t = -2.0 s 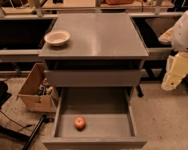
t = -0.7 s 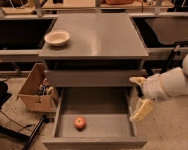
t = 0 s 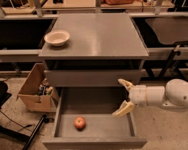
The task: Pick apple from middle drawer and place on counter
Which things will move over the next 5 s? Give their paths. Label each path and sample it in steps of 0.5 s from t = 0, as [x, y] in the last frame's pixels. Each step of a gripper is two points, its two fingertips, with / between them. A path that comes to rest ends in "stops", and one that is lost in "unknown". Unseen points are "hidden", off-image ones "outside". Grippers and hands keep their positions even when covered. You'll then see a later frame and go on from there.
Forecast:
robot gripper with yellow fingers: [118, 80]/[113, 115] [117, 81]/[111, 116] [112, 83]/[106, 115] [103, 87]/[98, 115] [98, 91]/[94, 118] [92, 96]/[90, 122] [86, 101]/[84, 127] [84, 106]/[83, 129] [80, 113]/[80, 126] [79, 113]/[79, 126] [78, 114]/[78, 126]

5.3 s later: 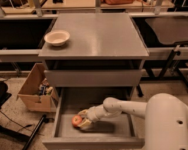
red apple: [77, 121] [77, 121] [77, 121] [76, 122] [76, 122] [76, 122] [76, 122] [77, 120] [78, 120] [88, 116] [100, 102]
robot gripper with yellow fingers: [78, 114]/[78, 126] [78, 114]/[77, 126] [78, 114]/[77, 126] [78, 112]/[79, 130] [76, 107]/[78, 133] [75, 109]/[76, 132] [73, 114]/[74, 128] [74, 114]/[74, 127] [74, 113]/[75, 127] [84, 108]/[86, 124] [95, 93]/[97, 110]

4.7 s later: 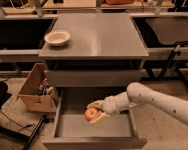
red apple: [92, 115] [103, 89] [108, 61] [110, 43] [110, 36] [108, 34] [104, 28] [101, 31] [100, 36] [99, 41] [99, 42]
robot gripper with yellow fingers: [87, 107]/[89, 122] [98, 80]/[100, 97] [104, 52]/[104, 67] [106, 34]/[104, 47] [108, 28]/[104, 39] [106, 27]/[101, 36] [103, 21]/[98, 29] [99, 25]/[94, 31] [98, 30]/[93, 36] [97, 36]/[92, 42] [97, 37]/[92, 44]

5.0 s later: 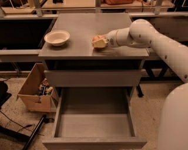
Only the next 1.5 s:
robot gripper with yellow fingers: [97, 37]/[92, 44] [97, 37]/[92, 44] [104, 34]/[92, 46] [110, 31]/[92, 48]

